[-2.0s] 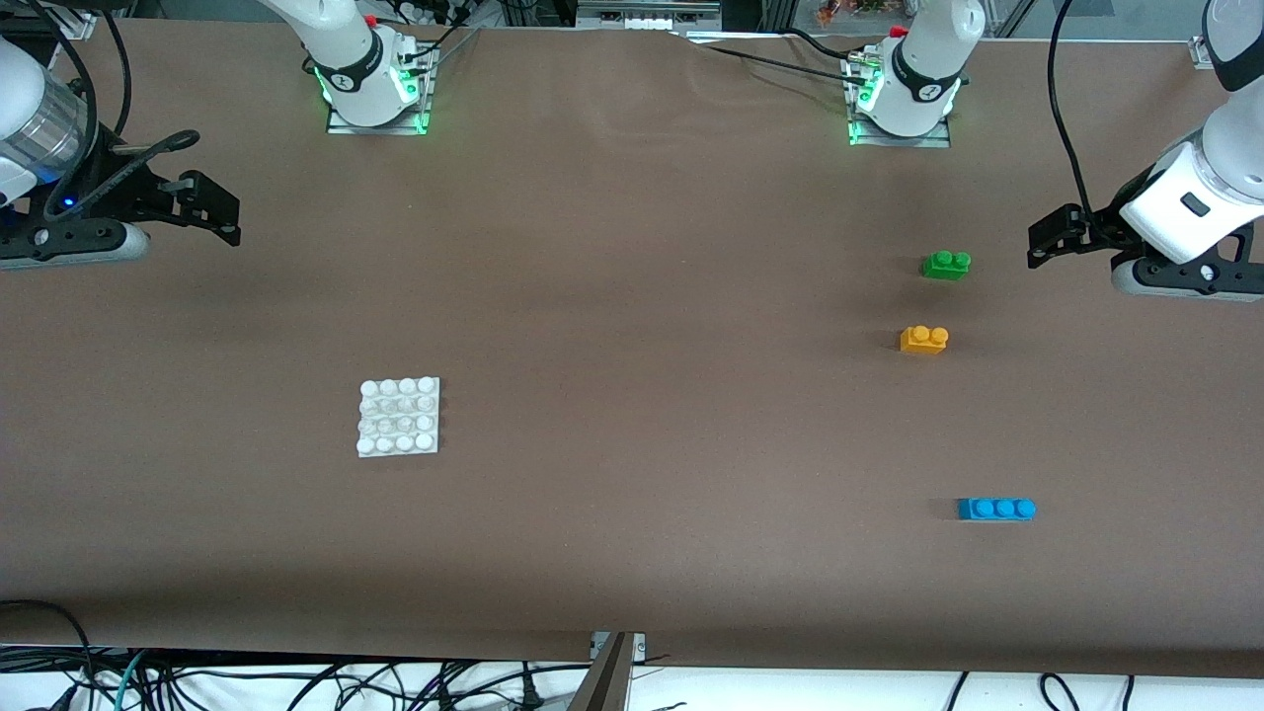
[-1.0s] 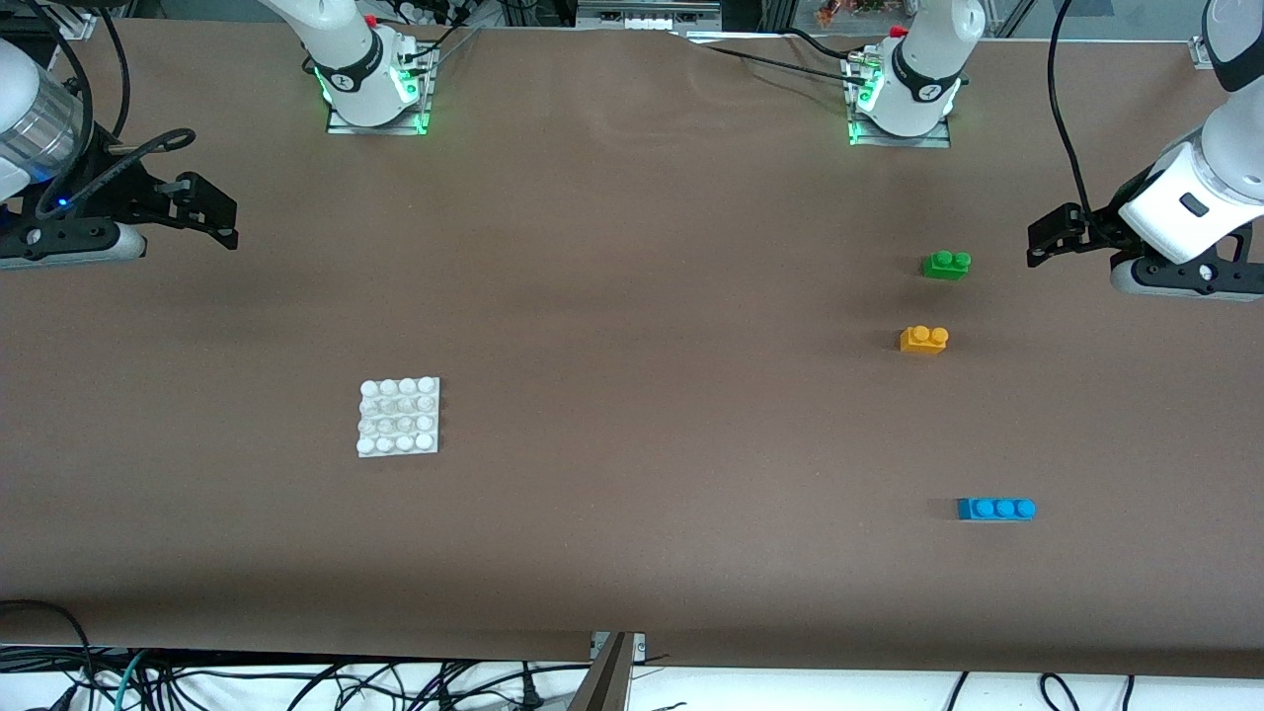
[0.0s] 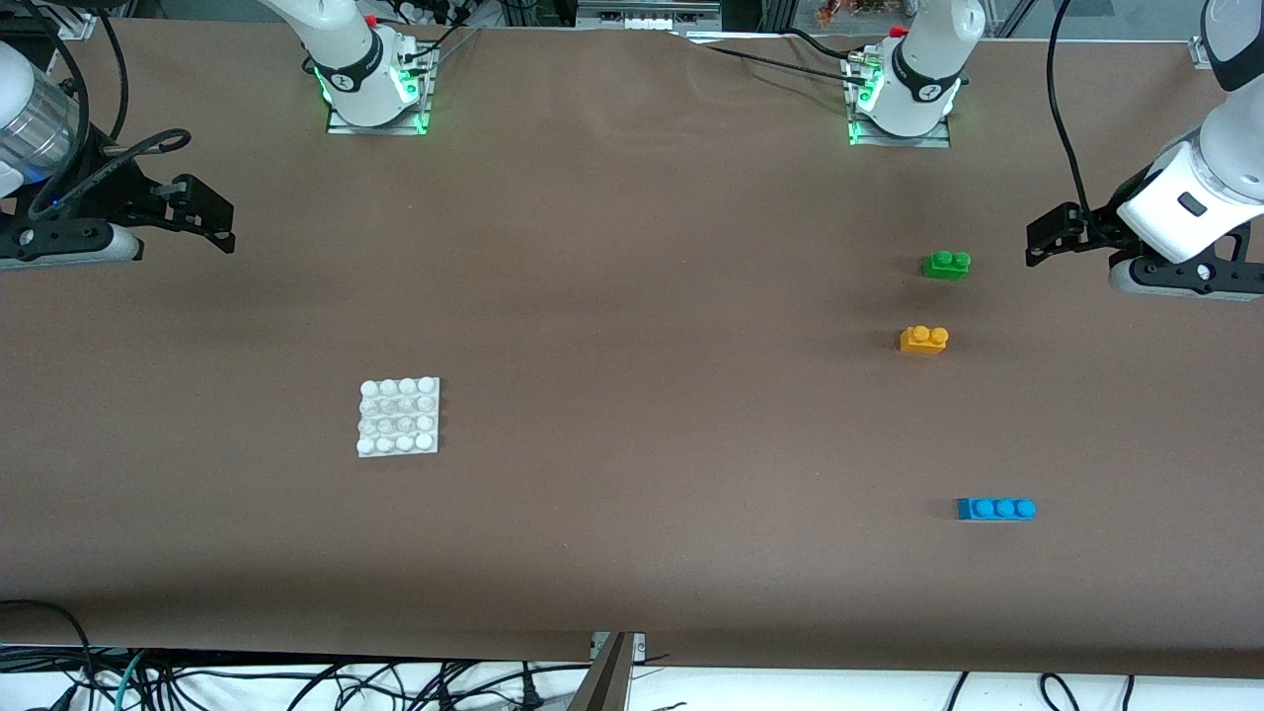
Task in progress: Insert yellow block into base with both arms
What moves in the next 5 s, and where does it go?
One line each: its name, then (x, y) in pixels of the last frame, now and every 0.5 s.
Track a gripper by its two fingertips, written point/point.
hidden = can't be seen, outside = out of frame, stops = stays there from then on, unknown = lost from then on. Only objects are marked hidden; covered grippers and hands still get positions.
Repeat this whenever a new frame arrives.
robot's left gripper: (1030, 259)/(1107, 264) (1031, 257)/(1108, 263) (1027, 257)/(1103, 263) (1027, 255)/(1104, 261) (1021, 253)/(1098, 260) (1018, 253)/(1096, 260) (1012, 251)/(1090, 260) (1013, 251)/(1090, 259) (1013, 251)/(1091, 259) (1014, 251)/(1092, 259) (1013, 239)/(1090, 247)
robot's right gripper: (145, 253)/(228, 246) (145, 253)/(228, 247) (142, 254)/(226, 247) (143, 254)/(227, 247) (151, 252)/(233, 244) (230, 350)/(300, 342) (294, 407)/(352, 401) (322, 426)/(374, 423) (339, 427)/(388, 425) (347, 426)/(394, 425) (352, 425)/(395, 425)

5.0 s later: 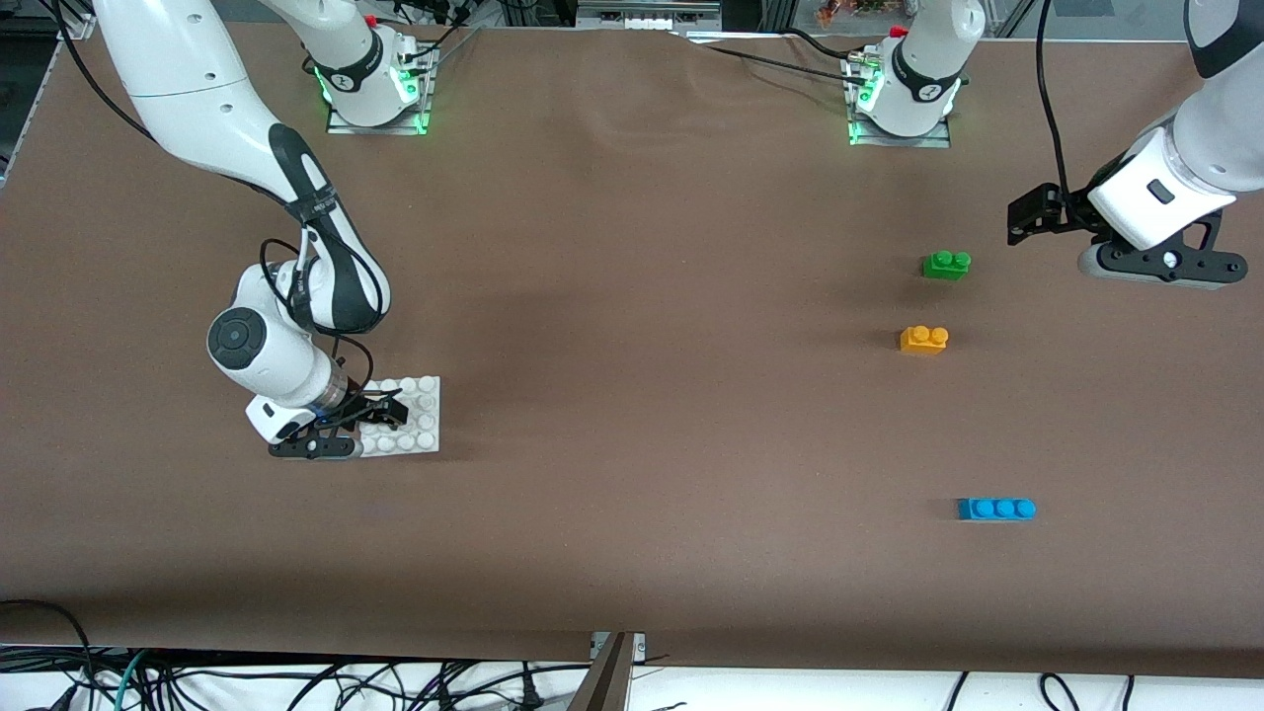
white studded base plate: (399, 417) (407, 415) (429, 412) (465, 405) (504, 396) (543, 387) (586, 385) (639, 372) (675, 354) stops
robot's left gripper: (1013, 238)/(1090, 246) (1012, 238)/(1089, 247) (1017, 268)/(1094, 276) stops
robot's right gripper: (353, 425)/(395, 425) (366, 425)/(405, 423) (389, 421)/(427, 421) (427, 411)/(464, 413) (470, 395)/(507, 400) (504, 389)/(541, 396) (549, 387)/(585, 394) (602, 370)/(638, 378) (639, 355)/(676, 362) (627, 353)/(673, 364) (542, 372)/(601, 386)

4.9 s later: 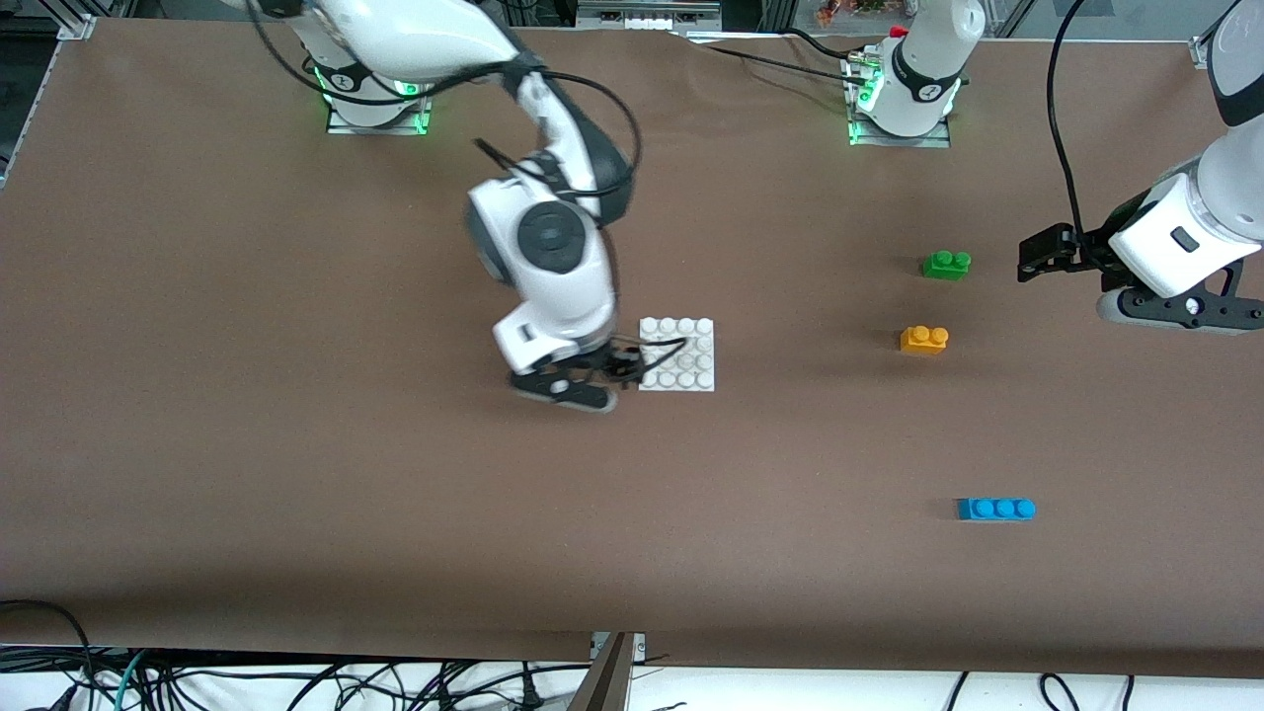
robot's left gripper: (1022, 273)/(1099, 281) (1015, 281)/(1089, 289) (1018, 327)/(1088, 331) (960, 338)/(1021, 347) (910, 336)/(961, 344) (904, 333)/(953, 341) (903, 333)/(949, 341) (912, 337)/(947, 343) (887, 333)/(926, 344) (758, 336)/(796, 353) (672, 346)/(708, 359)
robot's right gripper: (564, 367)/(622, 381) (333, 335)/(399, 340) (206, 260)/(277, 258) (191, 247)/(265, 245) (154, 248)/(234, 249) stops

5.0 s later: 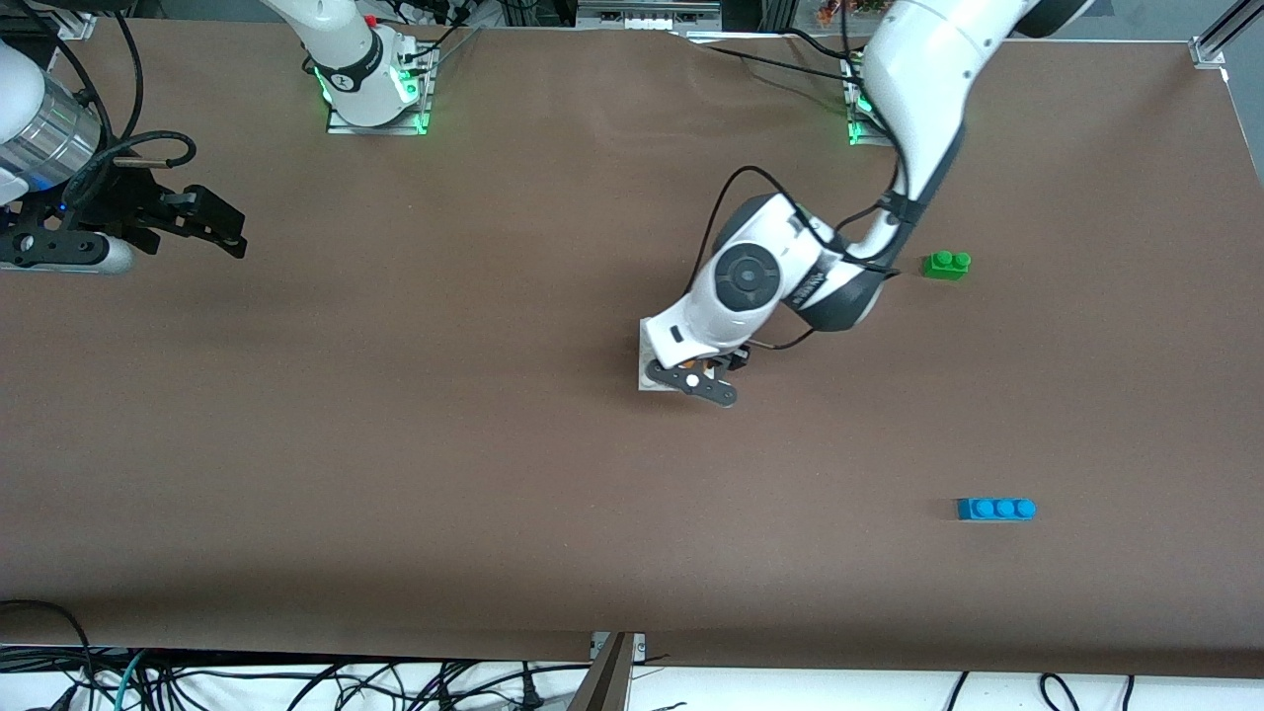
robot's left gripper: (672, 346)/(708, 359) (661, 333)/(697, 343) (657, 327)/(692, 335) (657, 328)/(692, 335) (660, 332)/(696, 338) (658, 333)/(694, 339) (658, 334)/(694, 338) (660, 333)/(695, 338) (654, 334)/(704, 340) (668, 337)/(724, 340) (748, 345)/(812, 342)

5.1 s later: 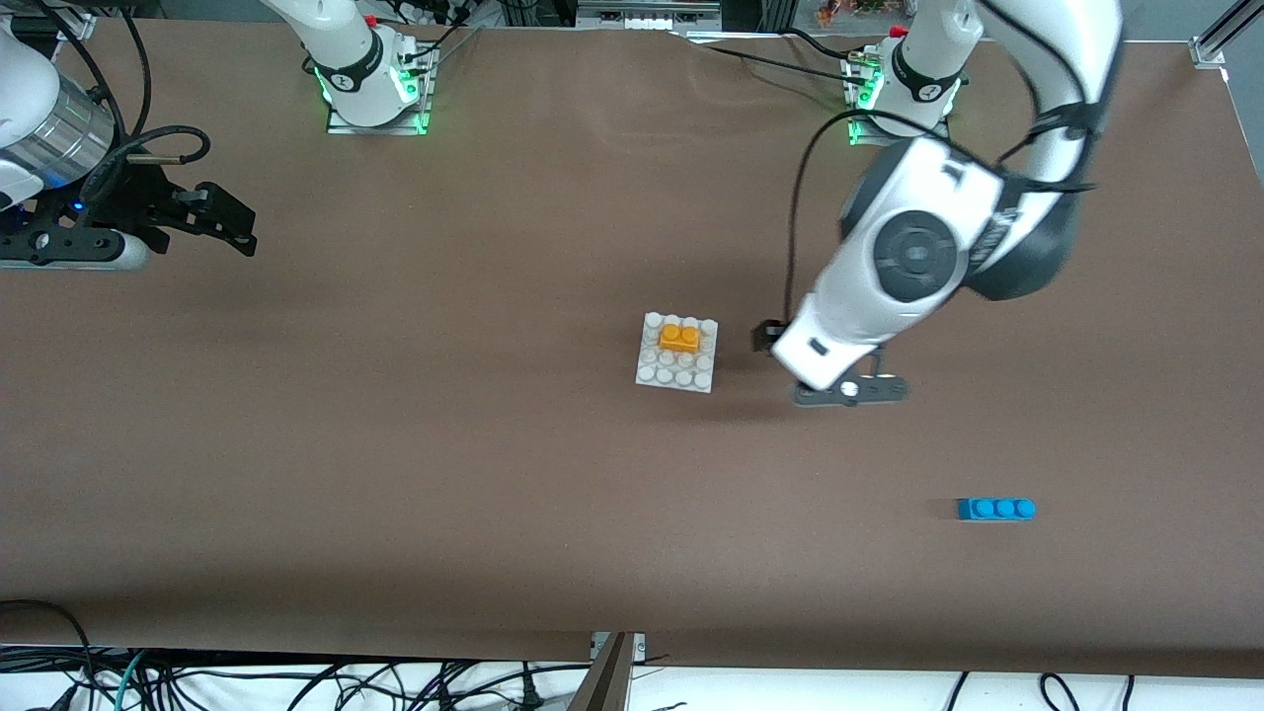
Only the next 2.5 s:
robot's left gripper: (773, 348)/(838, 345) (940, 314)/(1015, 323) (1028, 214)/(1111, 222) (1033, 249)/(1112, 254) stops

